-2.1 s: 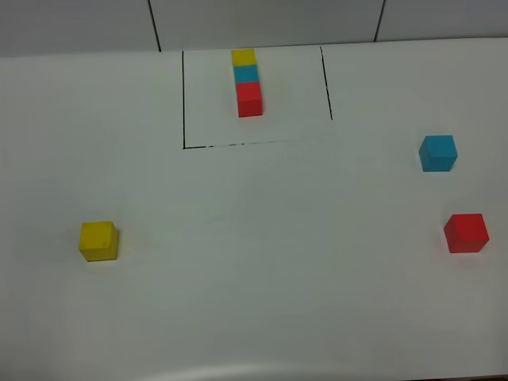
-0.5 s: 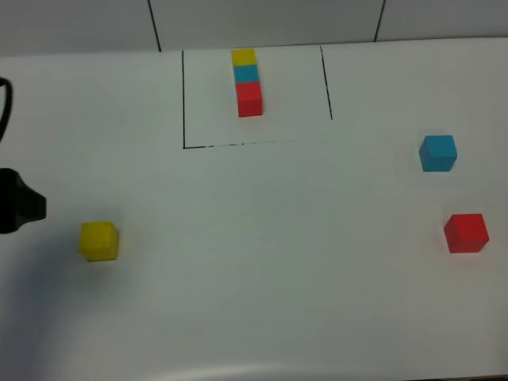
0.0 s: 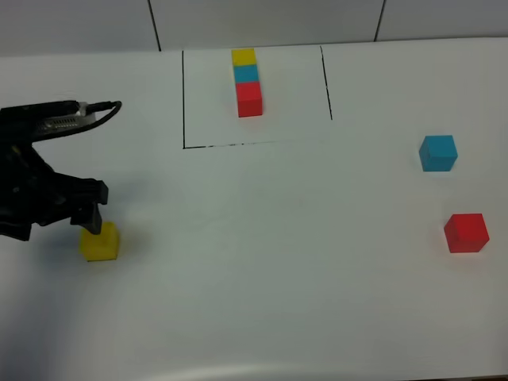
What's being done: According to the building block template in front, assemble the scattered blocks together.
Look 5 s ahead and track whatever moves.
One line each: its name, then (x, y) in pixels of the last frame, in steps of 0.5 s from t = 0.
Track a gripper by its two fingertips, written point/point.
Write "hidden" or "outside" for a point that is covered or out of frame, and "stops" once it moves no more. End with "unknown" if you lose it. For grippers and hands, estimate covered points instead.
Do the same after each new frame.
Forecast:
yellow cube: (99, 241) (99, 241) (100, 225) (100, 210) (140, 175) (201, 155) (243, 170) (251, 178) stops
left gripper: (96, 232)/(24, 239) (125, 239)/(60, 241) (122, 229)/(72, 223) (119, 219)/(84, 205) (152, 189)/(132, 169) (206, 173)/(198, 150) (243, 190)/(243, 162) (248, 200)/(249, 170) (258, 191)/(253, 161) (270, 175)/(256, 148) (258, 132)/(227, 104)

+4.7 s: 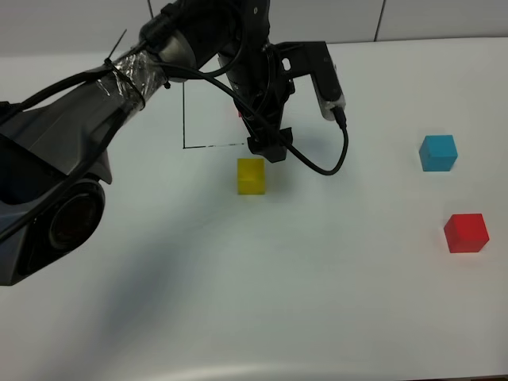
left gripper: (275, 160)/(257, 137) (249, 116)/(210, 85) (206, 82)/(151, 51) (131, 81)/(67, 61) (44, 102)/(0, 89) (13, 149)/(0, 145) outside outside outside outside outside

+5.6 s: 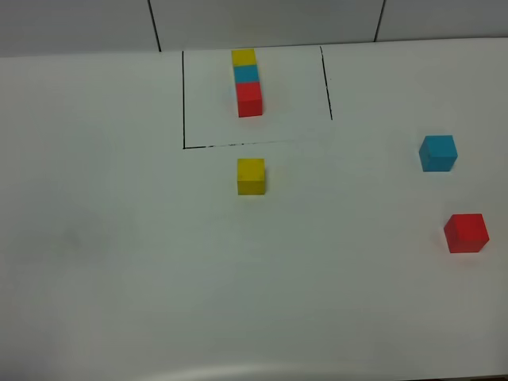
right gripper: outside outside outside outside outside outside outside outside (505, 209)/(506, 209) (483, 169)/(506, 167) (442, 144)/(506, 140)

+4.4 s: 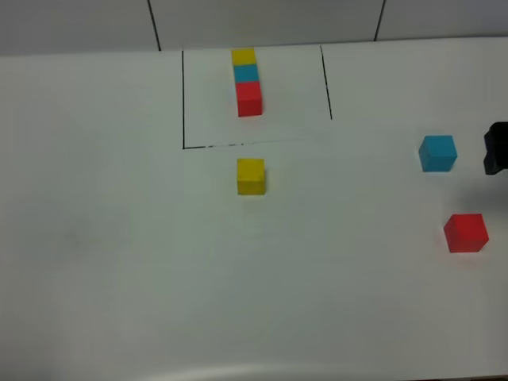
blue cube: (438, 153) (438, 153) (438, 153) (438, 153) (436, 151) (417, 142) (339, 167) (314, 171) (296, 174) (289, 175) (286, 176)
right gripper: (488, 172)/(506, 171) (445, 145)/(506, 142) (427, 144)/(493, 139) (411, 153)/(475, 149) (415, 163)/(463, 160) (408, 160)/(435, 143) (347, 196)/(350, 164) (323, 197)/(322, 165) (304, 198)/(302, 167) (295, 200)/(294, 168) (292, 203)/(291, 170)

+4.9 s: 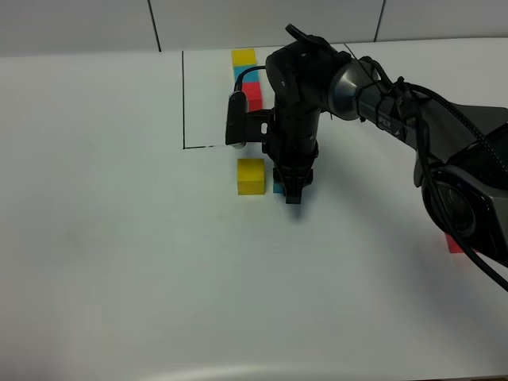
blue cube: (287, 175) (280, 176) (277, 177) stops
red cube: (466, 233) (466, 233) (466, 233) (466, 233) (466, 233) (466, 233) (465, 231) (462, 228) (459, 224) (427, 204) (355, 181)
right gripper: (293, 202)/(292, 170) (286, 205)/(285, 172) (284, 206)/(282, 173) (283, 206)/(281, 173) (300, 184)/(300, 153) (373, 181)/(402, 162) (444, 209)/(504, 201) (444, 217)/(494, 205) (444, 225)/(483, 209) (407, 221)/(438, 201) (352, 202)/(362, 175)

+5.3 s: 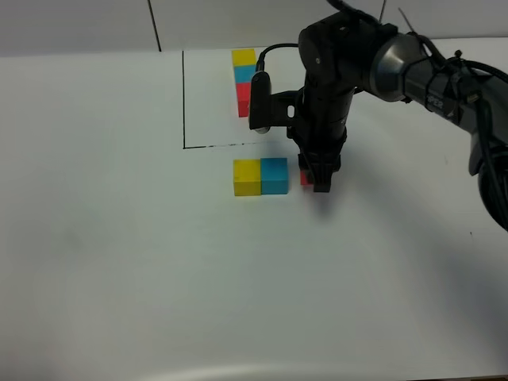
red cube: (314, 167) (309, 178) (306, 178) (302, 178) stops
right gripper: (321, 190)/(319, 160) (316, 201)/(314, 170) (314, 202)/(311, 170) (313, 202)/(308, 171) (305, 198)/(304, 160) (332, 179)/(341, 151) (369, 195)/(386, 180) (407, 220)/(430, 217) (385, 212)/(405, 205) (309, 207)/(315, 175) (279, 210)/(279, 167)

